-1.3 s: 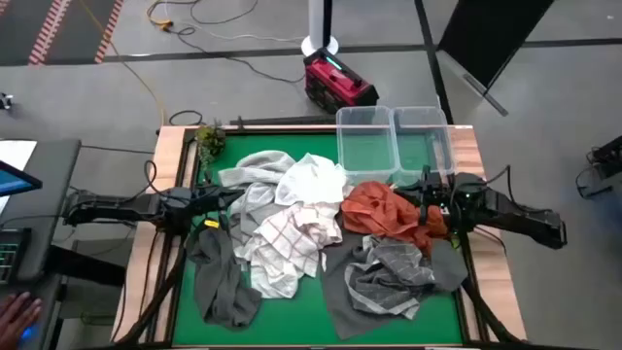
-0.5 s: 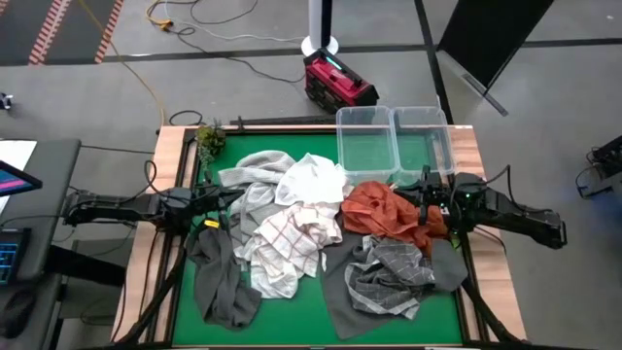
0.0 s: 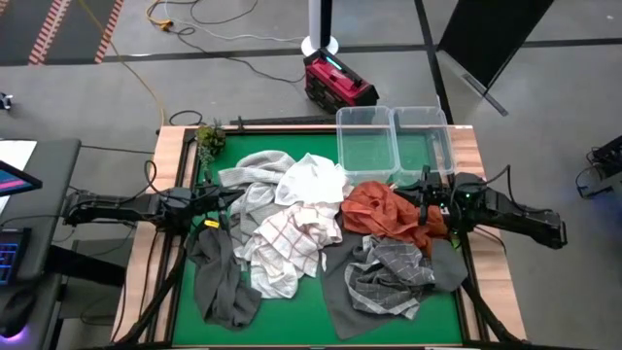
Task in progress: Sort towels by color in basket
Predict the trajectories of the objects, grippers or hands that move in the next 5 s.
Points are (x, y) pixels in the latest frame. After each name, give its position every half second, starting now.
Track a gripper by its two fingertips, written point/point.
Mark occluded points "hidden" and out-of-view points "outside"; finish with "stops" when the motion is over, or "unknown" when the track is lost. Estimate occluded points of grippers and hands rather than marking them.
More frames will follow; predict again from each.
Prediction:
robot's left gripper: (244, 193)/(244, 193) (244, 193)/(244, 193) (244, 193)/(244, 193) (244, 185)/(244, 185) (244, 184)/(244, 184) (224, 162)/(224, 162) (233, 170)/(233, 170) (233, 173)/(234, 174) (238, 223)/(239, 231) (223, 247)/(220, 257) (213, 254)/(210, 261)
robot's right gripper: (393, 190)/(394, 189) (393, 190)/(394, 189) (393, 190)/(394, 189) (393, 190)/(394, 189) (393, 190)/(394, 189) (424, 156)/(424, 155) (391, 147)/(391, 146) (349, 160)/(349, 160) (341, 171)/(341, 166) (357, 156)/(358, 139) (354, 163)/(356, 146)

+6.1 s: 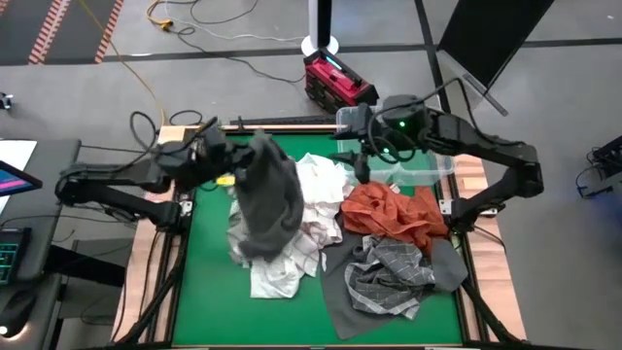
dark gray towel: (268, 198) (304, 191) (317, 183) (332, 159) (330, 143) (353, 120) (367, 109) (374, 121) (365, 144) stops
robot's left gripper: (267, 142)/(267, 142) (316, 145)/(316, 145) (334, 124)/(334, 124) (327, 82)/(327, 82) (316, 68)/(318, 72) (288, 91)/(296, 104) (286, 99)/(294, 110) (333, 113)/(341, 122) (351, 116)/(357, 126) (365, 133)/(371, 142) (346, 113)/(354, 124)
robot's right gripper: (328, 155)/(330, 137) (324, 150)/(325, 130) (313, 159)/(314, 140) (308, 138)/(310, 121) (314, 130)/(314, 129) (357, 75)/(357, 73) (366, 74)/(368, 72) (368, 112)/(374, 105) (384, 126)/(392, 116) (401, 131)/(408, 119) (382, 144)/(387, 132)

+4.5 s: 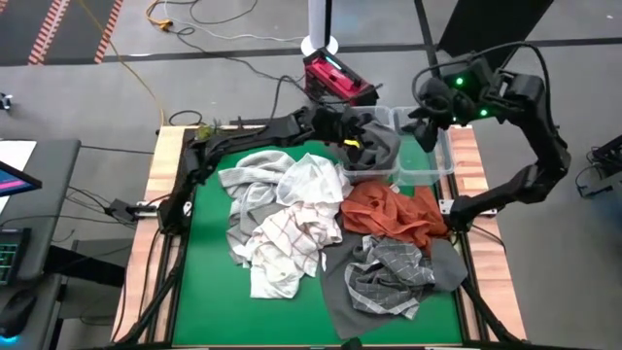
robot's left gripper: (365, 133)/(371, 142) (346, 113)/(354, 124) (303, 97)/(311, 110) (272, 94)/(281, 107) (261, 96)/(271, 109) (260, 96)/(271, 109) (260, 98)/(270, 111) (267, 88)/(277, 102) (299, 101)/(306, 116) (288, 97)/(297, 112) (261, 85)/(272, 99)
robot's right gripper: (401, 131)/(408, 119) (382, 144)/(387, 132) (356, 149)/(359, 138) (358, 161)/(359, 153) (357, 140)/(359, 129) (334, 146)/(336, 127) (331, 135)/(332, 129) (373, 128)/(373, 127) (363, 147)/(364, 147) (366, 155)/(367, 153) (383, 154)/(386, 142)

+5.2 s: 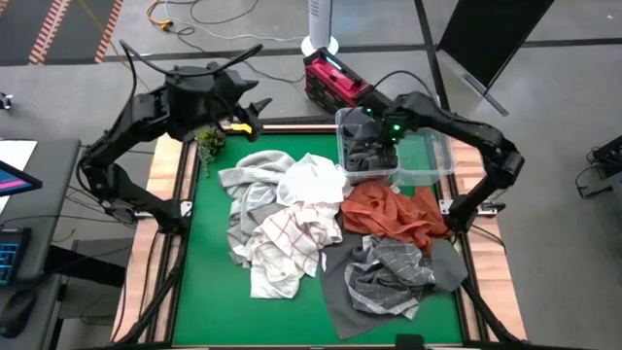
rust orange towel: (382, 210) (382, 210) (382, 210) (382, 210) (381, 211) (380, 210) (377, 205) (368, 190) (366, 180) (360, 159) (346, 96)
robot's left gripper: (259, 84)/(270, 99) (242, 87)/(254, 101) (248, 94)/(259, 108) (250, 97)/(261, 112) (241, 103)/(249, 119) (243, 121)/(249, 137) (290, 119)/(295, 134) (360, 154)/(362, 168) (374, 152)/(376, 166) (371, 118)/(371, 118) (331, 44)/(331, 44)
robot's right gripper: (378, 156)/(378, 144) (363, 157)/(364, 152) (371, 143)/(373, 138) (383, 180)/(386, 166) (361, 212)/(359, 194) (372, 223)/(373, 216) (354, 185)/(354, 185) (356, 159)/(356, 159) (355, 132)/(355, 130) (373, 127)/(376, 116) (399, 116)/(404, 100)

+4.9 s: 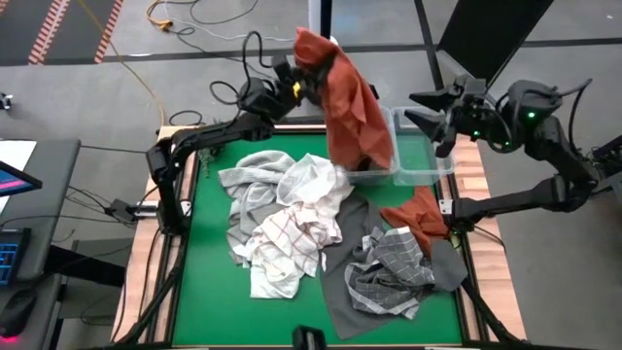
rust orange towel: (350, 106) (328, 56) (343, 83) (358, 109) (366, 116) (363, 96) (363, 92) (365, 97) (369, 103) (373, 108) (374, 126)
robot's left gripper: (336, 50)/(336, 50) (353, 33)/(353, 33) (387, 76)/(387, 76) (390, 101)/(390, 101) (382, 79)/(382, 79) (374, 55)/(374, 55) (355, 27)/(355, 27) (376, 52)/(376, 52) (361, 47)/(361, 47) (385, 66)/(385, 66) (391, 107)/(391, 107)
robot's right gripper: (401, 114)/(406, 98) (380, 124)/(387, 108) (399, 121)/(405, 107) (399, 132)/(404, 119) (400, 130)/(406, 116) (400, 128)/(405, 114) (399, 130)/(404, 117) (396, 134)/(401, 119) (388, 142)/(392, 126) (392, 140)/(396, 125) (408, 138)/(408, 122)

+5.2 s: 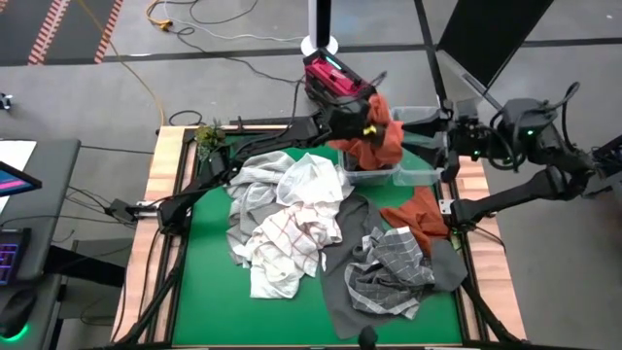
rust orange towel: (373, 137) (371, 144) (369, 140) (366, 142) (364, 145) (365, 151) stops
robot's left gripper: (385, 125)/(385, 125) (364, 143)/(366, 148) (359, 118)/(367, 134) (321, 95)/(331, 113) (295, 75)/(307, 93) (263, 76)/(276, 94) (255, 75)/(268, 94) (301, 116)/(309, 135) (323, 144)/(330, 160) (308, 131)/(316, 146) (329, 133)/(329, 151)
robot's right gripper: (402, 144)/(402, 127) (401, 147)/(402, 130) (405, 134)/(408, 118) (395, 130)/(404, 115) (366, 135)/(374, 121) (357, 159)/(359, 148) (366, 146)/(368, 137) (390, 158)/(395, 145) (379, 226)/(382, 213) (393, 274)/(391, 260) (380, 243)/(380, 243)

